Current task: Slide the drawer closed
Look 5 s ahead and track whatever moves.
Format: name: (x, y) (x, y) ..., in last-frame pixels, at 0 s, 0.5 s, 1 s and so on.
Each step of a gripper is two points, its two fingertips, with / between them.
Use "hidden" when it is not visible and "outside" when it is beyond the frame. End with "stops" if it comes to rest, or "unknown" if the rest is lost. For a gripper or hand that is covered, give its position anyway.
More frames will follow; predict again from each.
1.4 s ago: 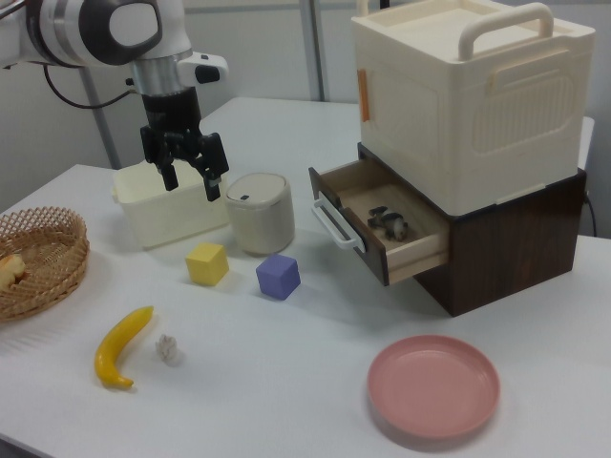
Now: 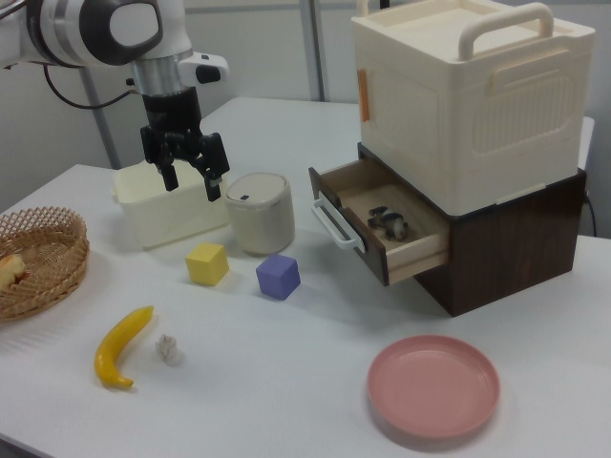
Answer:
wooden drawer with white handle: (380, 220) (380, 220) (380, 220) (380, 220) (380, 220) (380, 220) (380, 220) (380, 220) (380, 220) (385, 219) (394, 216)
gripper: (215, 198)/(176, 190) (213, 200)/(179, 193) (204, 203)/(190, 200) (197, 202)/(197, 202) (201, 210)/(201, 210) (215, 215)/(215, 215) (250, 225)/(249, 225) (284, 242)/(284, 241) (311, 245)/(311, 244) (325, 243)/(325, 243) (336, 241)/(336, 241)

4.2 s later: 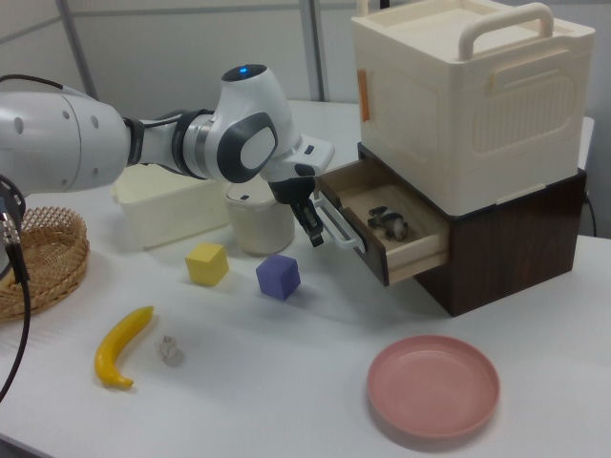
wooden drawer with white handle: (380, 220) (389, 217) (406, 212) (430, 204) (434, 203) (437, 202) stops
gripper: (319, 244)/(319, 243) (329, 243)/(329, 243) (354, 234)/(353, 234) (381, 226)/(381, 226) (393, 224)/(393, 224) (392, 223)/(392, 223) (363, 209)/(363, 209) (301, 195)/(301, 195) (241, 188)/(241, 188) (194, 187)/(194, 187) (203, 185)/(178, 182)

